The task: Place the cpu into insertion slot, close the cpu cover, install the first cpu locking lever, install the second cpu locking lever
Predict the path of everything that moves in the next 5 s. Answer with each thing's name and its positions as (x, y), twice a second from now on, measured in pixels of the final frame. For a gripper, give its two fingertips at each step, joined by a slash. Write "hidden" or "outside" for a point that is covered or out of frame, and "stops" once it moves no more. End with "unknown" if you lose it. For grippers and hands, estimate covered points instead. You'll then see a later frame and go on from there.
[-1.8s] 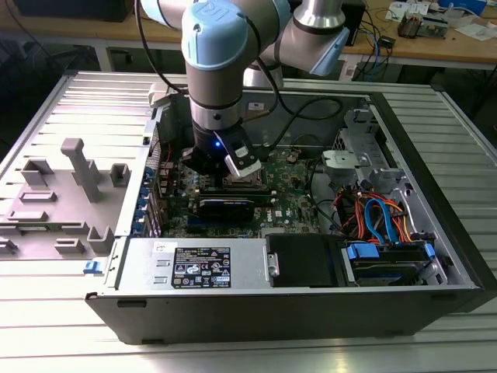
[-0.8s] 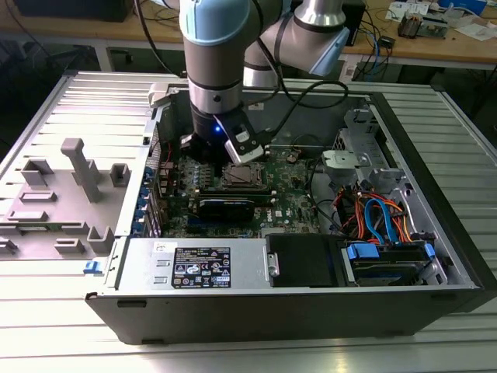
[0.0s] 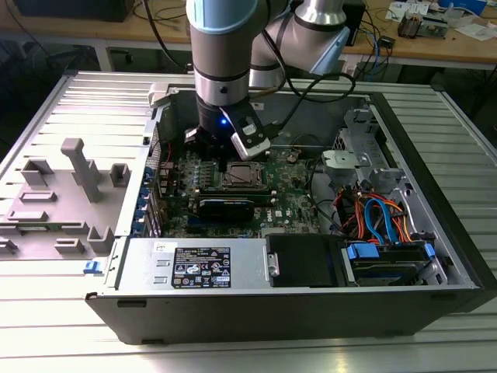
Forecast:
gripper: (223, 168)/(223, 168) (227, 164)/(227, 164) (233, 163)/(232, 163) (234, 170)/(233, 170) (235, 174)/(235, 174) (231, 179)/(231, 179) (226, 183)/(226, 183) (225, 186)/(225, 186) stops

